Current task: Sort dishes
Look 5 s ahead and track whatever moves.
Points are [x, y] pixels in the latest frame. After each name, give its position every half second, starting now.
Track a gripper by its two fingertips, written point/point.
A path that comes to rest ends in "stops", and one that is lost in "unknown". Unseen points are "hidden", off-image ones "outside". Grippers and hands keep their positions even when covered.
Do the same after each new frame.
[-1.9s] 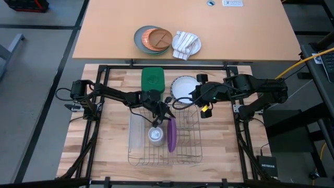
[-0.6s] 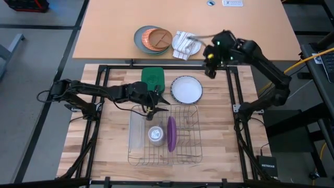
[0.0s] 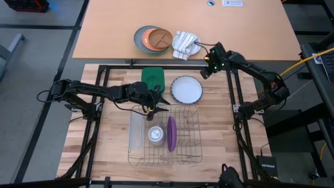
white plate: [186, 89] [186, 89] [186, 89] [186, 89] [186, 90] [184, 90] [183, 92] [182, 93] [182, 88] [187, 81] [190, 79]
robot's right gripper: [202, 72]/[205, 71] [201, 83]/[203, 82] [200, 87]/[202, 86] [198, 87]/[200, 86] [198, 87]/[200, 86] [196, 89]/[198, 88] [195, 92]/[197, 90] [192, 90]/[192, 89] [189, 78]/[190, 78] [196, 68]/[196, 68] [195, 70]/[195, 70]

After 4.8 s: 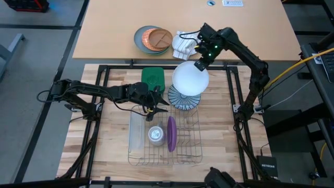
white plate: [190, 78] [188, 81] [186, 84] [184, 87] [184, 96] [184, 105] [183, 110] [181, 110] [178, 107] [177, 106] [175, 105]
robot's left gripper: [170, 105]/[168, 111] [173, 113]/[171, 119] [166, 96]/[167, 103] [165, 83]/[167, 90] [166, 97]/[166, 104] [166, 109]/[165, 116] [167, 113]/[165, 119] [166, 118]/[166, 118] [166, 118]/[166, 118] [165, 121]/[165, 121] [165, 121]/[165, 121]
robot's right gripper: [200, 67]/[200, 67] [192, 71]/[192, 71] [193, 74]/[193, 74] [192, 82]/[192, 82] [191, 89]/[191, 89] [191, 95]/[191, 95] [190, 100]/[190, 100] [187, 99]/[188, 99] [183, 94]/[184, 93] [185, 95]/[185, 93] [187, 92]/[187, 89]

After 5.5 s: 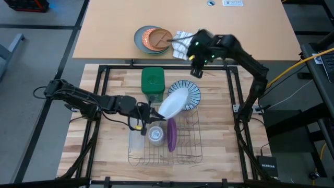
white plate: [173, 103] [173, 91] [168, 94] [180, 110] [179, 121] [181, 130] [181, 132] stops
robot's left gripper: [166, 119]/[166, 119] [163, 111]/[163, 111] [158, 108]/[158, 108] [176, 118]/[176, 118] [178, 124]/[178, 124] [182, 128]/[182, 128] [181, 129]/[181, 129] [180, 130]/[180, 130] [183, 127]/[183, 127] [181, 131]/[183, 131] [182, 134]/[184, 135]
robot's right gripper: [191, 65]/[192, 62] [203, 48]/[205, 45] [209, 48]/[211, 45] [205, 63]/[207, 61] [206, 72]/[208, 70] [205, 71]/[206, 69] stops

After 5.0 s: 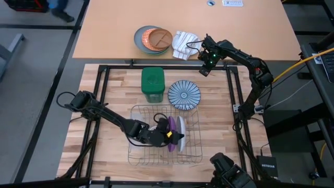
blue striped plate: [184, 95] [184, 95] [184, 95] [184, 95] [184, 95] [184, 95] [183, 94] [182, 96] [179, 99] stops
robot's left gripper: [182, 134]/[184, 135] [178, 132]/[180, 133] [174, 115]/[176, 119] [161, 93]/[163, 97] [156, 95]/[158, 98] [154, 97]/[156, 101] stops
robot's right gripper: [204, 71]/[205, 69] [204, 72]/[205, 69] [207, 76]/[208, 74] [199, 83]/[200, 81] [196, 82]/[197, 81] [196, 84]/[198, 83] [196, 92]/[197, 91] [191, 95]/[192, 93] [189, 95]/[190, 95] [188, 94]/[188, 94] [186, 88]/[186, 88]

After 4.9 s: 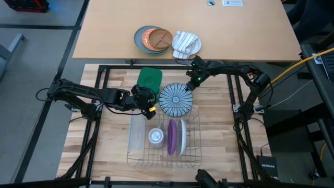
blue striped plate: [176, 100] [179, 94] [181, 87] [182, 81] [182, 77] [181, 79] [179, 80] [179, 80] [180, 79] [179, 82] [176, 83]
robot's left gripper: [154, 97]/[156, 101] [154, 97]/[156, 101] [154, 97]/[156, 101] [161, 95]/[162, 99] [163, 95]/[163, 99] [164, 95]/[162, 99] [165, 94]/[164, 97] [170, 89]/[168, 91] [170, 86]/[170, 87] [169, 88]/[169, 88] [168, 91]/[168, 91]
robot's right gripper: [186, 89]/[186, 89] [188, 83]/[188, 83] [189, 76]/[189, 76] [192, 70]/[192, 70] [193, 64]/[194, 64] [190, 66]/[191, 66] [191, 67]/[191, 67] [191, 68]/[191, 68] [192, 68]/[192, 68] [191, 61]/[192, 60] [193, 48]/[195, 47]

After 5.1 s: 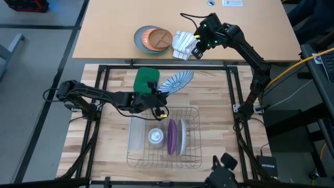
blue striped plate: [175, 83] [176, 86] [177, 100] [180, 111] [183, 121] [186, 130] [182, 134] [180, 133] [181, 134] [184, 135] [188, 137]
robot's left gripper: [169, 92]/[169, 92] [171, 96]/[171, 96] [170, 109]/[170, 109] [176, 124]/[176, 124] [175, 126]/[175, 126] [183, 133]/[183, 133] [182, 138]/[182, 138] [180, 134]/[180, 134] [181, 133]/[181, 133] [186, 135]/[188, 135] [186, 134]/[190, 135]
robot's right gripper: [196, 46]/[198, 45] [211, 38]/[213, 36] [209, 48]/[210, 47] [208, 53]/[209, 52] [206, 62]/[207, 61] [206, 70]/[207, 69] [209, 75]/[210, 74] [206, 82]/[207, 81] stops

